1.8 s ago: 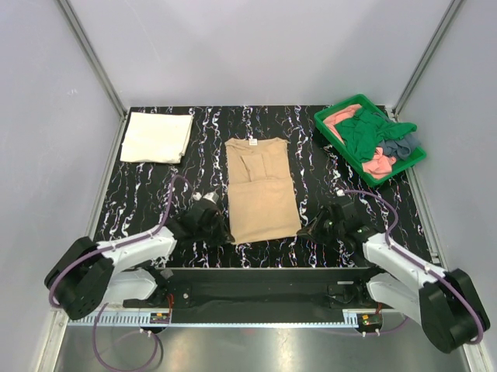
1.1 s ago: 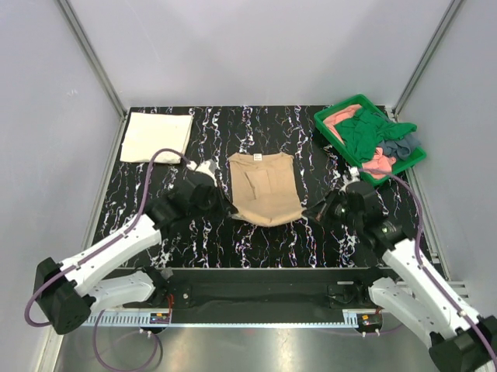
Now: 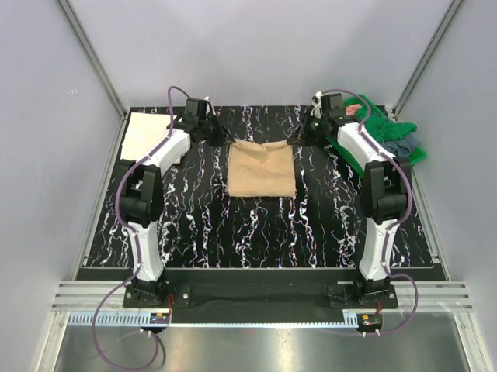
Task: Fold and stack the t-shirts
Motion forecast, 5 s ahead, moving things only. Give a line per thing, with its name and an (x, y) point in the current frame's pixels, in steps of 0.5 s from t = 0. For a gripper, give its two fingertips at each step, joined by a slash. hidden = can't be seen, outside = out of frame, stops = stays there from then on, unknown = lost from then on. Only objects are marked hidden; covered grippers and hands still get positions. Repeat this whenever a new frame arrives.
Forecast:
tan t-shirt: (262, 169) (259, 167) (259, 167) (259, 167) (259, 166) (258, 164) (259, 161) (256, 165) (258, 187) (259, 194) (259, 194)
robot's left gripper: (234, 141)/(234, 141) (230, 140)/(233, 138) (224, 134)/(230, 131) (238, 150)/(243, 147) (238, 147)/(243, 145) (234, 148)/(239, 145) (233, 146)/(239, 143) (229, 149)/(234, 145) (228, 176)/(236, 172) (227, 164)/(234, 161) (227, 170)/(231, 169)
robot's right gripper: (288, 143)/(288, 143) (288, 145)/(288, 145) (291, 141)/(298, 147) (289, 152)/(299, 159) (282, 153)/(291, 159) (283, 151)/(289, 155) (283, 147)/(287, 150) (283, 148)/(283, 148) (286, 176)/(288, 179) (293, 172)/(299, 177) (276, 191)/(277, 192)

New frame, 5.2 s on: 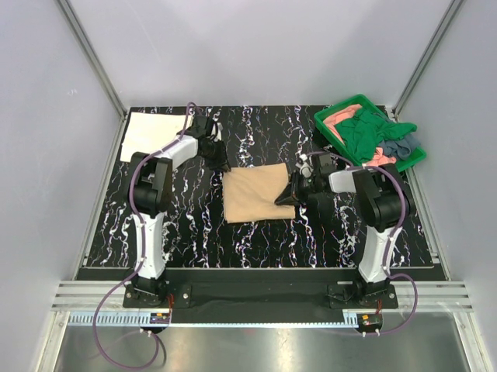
robot's left gripper: (226, 170)/(230, 169) (225, 169)/(230, 168) (225, 169)/(230, 167) (222, 164)/(228, 162) (226, 176)/(233, 175) (225, 220)/(231, 220) (225, 214)/(231, 213) (221, 216)/(228, 215) stops
robot's right gripper: (276, 202)/(277, 203) (273, 195)/(273, 195) (257, 205)/(257, 205) (259, 208)/(259, 208) (269, 185)/(269, 185) (279, 184)/(279, 184) (282, 166)/(290, 173) (286, 176)/(298, 186) (279, 171)/(289, 179) (278, 171)/(284, 175) (278, 171)/(282, 174)

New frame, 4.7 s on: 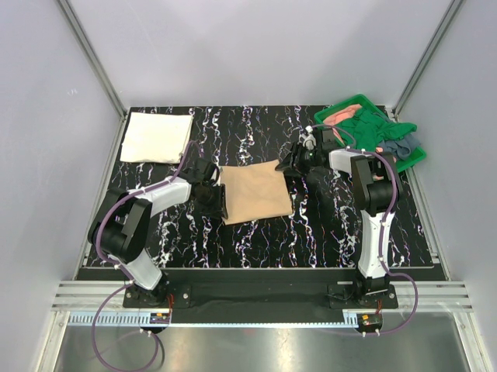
tan t-shirt: (255, 192) (254, 193) (254, 193) (254, 193) (246, 188) (239, 183) (223, 172) (194, 149) (175, 138) (168, 137) (165, 136)
robot's left gripper: (220, 217)/(227, 217) (216, 211)/(228, 210) (211, 194)/(223, 191) (217, 185)/(227, 182) (225, 181)/(226, 180) (218, 175)/(218, 175) (205, 158)/(205, 158) (182, 123)/(182, 123) (165, 111)/(165, 111) (148, 111)/(148, 111) (148, 108)/(148, 108)
robot's right gripper: (277, 170)/(283, 174) (280, 174)/(280, 174) (276, 169)/(283, 175) (282, 162)/(290, 168) (286, 151)/(294, 157) (290, 156)/(299, 161) (290, 155)/(299, 161) (290, 155)/(299, 162) (288, 158)/(298, 165) stops

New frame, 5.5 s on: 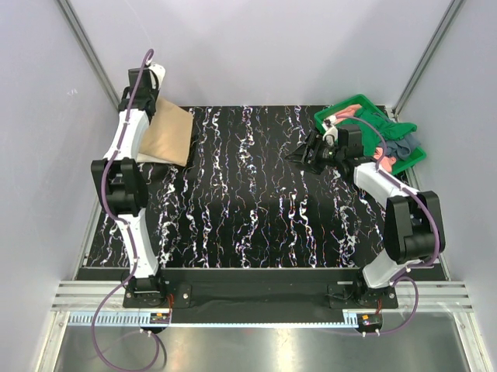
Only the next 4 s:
robot's left gripper: (140, 104)/(140, 104) (139, 109)/(139, 109) (130, 110)/(135, 112) (134, 114)/(151, 115) (175, 136)/(176, 136) (182, 151)/(183, 151) (184, 156)/(185, 156) (223, 142)/(227, 142) (217, 159)/(236, 169)
robot's right gripper: (286, 159)/(295, 166) (285, 160)/(295, 167) (285, 160)/(294, 167) (285, 161)/(294, 168) (285, 161)/(294, 168) (285, 161)/(294, 168) (289, 157)/(300, 164) (297, 159)/(313, 167) (308, 163)/(325, 170)

